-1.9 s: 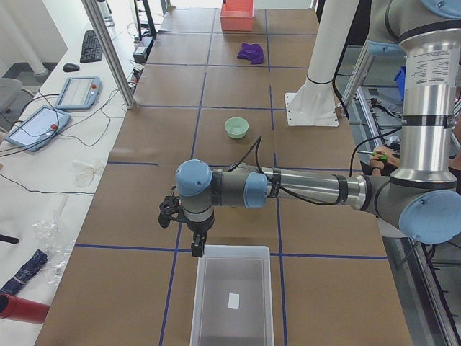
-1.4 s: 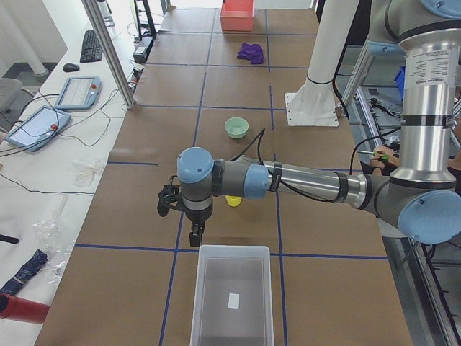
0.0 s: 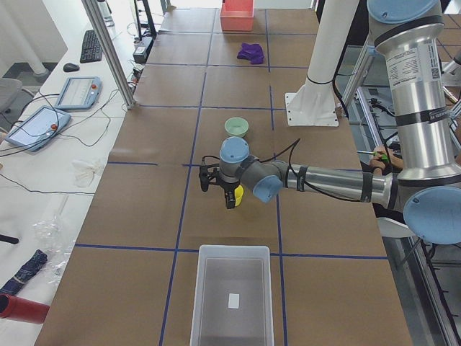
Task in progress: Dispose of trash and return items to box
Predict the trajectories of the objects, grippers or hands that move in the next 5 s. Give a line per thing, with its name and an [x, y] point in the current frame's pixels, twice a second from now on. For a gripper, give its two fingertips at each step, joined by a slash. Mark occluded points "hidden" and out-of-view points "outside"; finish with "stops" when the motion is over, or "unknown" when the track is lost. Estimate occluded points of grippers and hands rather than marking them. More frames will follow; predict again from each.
yellow cup: [233, 196] [233, 196] [233, 196] [233, 195] [234, 189] [229, 182] [221, 174] [210, 173] [197, 174] [185, 174] [180, 173]
robot's left gripper: [228, 205]/[226, 184] [233, 206]/[230, 186] [235, 210]/[232, 191] [238, 209]/[235, 193] [236, 199]/[235, 198] [234, 186]/[234, 186] [227, 182]/[227, 181] [203, 176]/[203, 175] [194, 180]/[194, 179] [184, 182]/[184, 181] [178, 181]/[178, 180]
robot's right gripper: [224, 4]/outside [224, 4]/outside [224, 4]/outside [224, 4]/outside [223, 3]/outside [223, 5]/outside [226, 16]/[225, 11] [233, 30]/[233, 26] [243, 43]/[244, 38] [250, 53]/[252, 47] [251, 54]/[254, 47]

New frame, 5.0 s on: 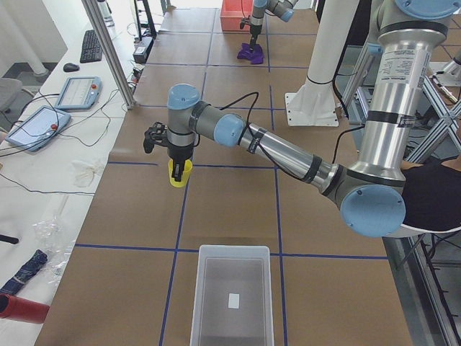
yellow cup: [180, 173] [176, 192] [172, 211] [181, 231] [200, 251] hidden hidden hidden [232, 278] stops
purple cloth: [251, 53] [251, 53] [251, 53] [249, 50] [246, 44] [240, 32] [232, 17] [230, 10] [230, 6] [233, 3] [235, 4]
robot's left gripper: [178, 181]/[178, 180] [171, 194]/[171, 193] [167, 215]/[167, 214] [172, 242]/[173, 241] [196, 263]/[196, 262] [225, 277]/[226, 276] [232, 286]/[232, 285] [232, 286]/[232, 284] [217, 289]/[222, 265] [194, 253]/[201, 229] [185, 216]/[190, 192]
robot's right gripper: [251, 54]/[254, 47] [252, 55]/[255, 48] [253, 54]/[254, 52] [254, 51]/[254, 51] [250, 43]/[250, 43] [239, 27]/[239, 26] [233, 12]/[233, 12] [232, 7]/[232, 7] outside outside outside

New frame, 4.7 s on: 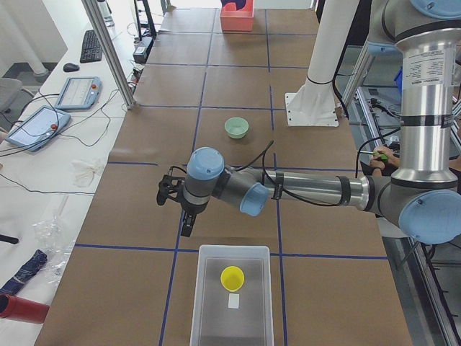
light green bowl: [236, 128] hidden hidden hidden [236, 128] [236, 128] [236, 128] [235, 127] [228, 123] [222, 118] [214, 120]
purple cloth: [235, 1] [235, 6] [236, 11] [236, 15] stops
robot's left gripper: [185, 233]/[192, 209] [187, 203]/[191, 181] [195, 181]/[198, 160] [207, 158]/[207, 139] [220, 141]/[218, 124] [234, 140]/[232, 124] [239, 143]/[236, 130] [239, 142]/[238, 135] [238, 134]/[238, 133] [228, 126]/[228, 125] [214, 129]/[214, 129]
robot's right gripper: outside outside [241, 5]/[240, 1] [236, 2]/outside [233, 4]/outside [227, 6]/[228, 1] [226, 8]/[227, 3] stops

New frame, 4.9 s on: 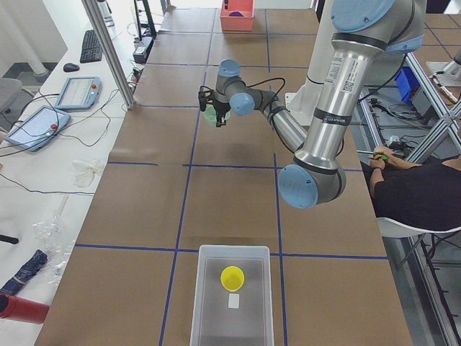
light green bowl: [217, 115] [207, 134] [198, 153] [185, 199] [195, 244] [211, 286] [217, 316] [216, 327] stops
robot's left gripper: [219, 127]/[219, 127] [204, 140]/[204, 140] [195, 161]/[195, 161] [179, 207]/[180, 207] [181, 273]/[182, 272] [206, 316]/[206, 315] [211, 323]/[213, 319] [201, 325]/[211, 297] [195, 281]/[203, 254] [197, 253]/[201, 227] [197, 245]/[200, 219]

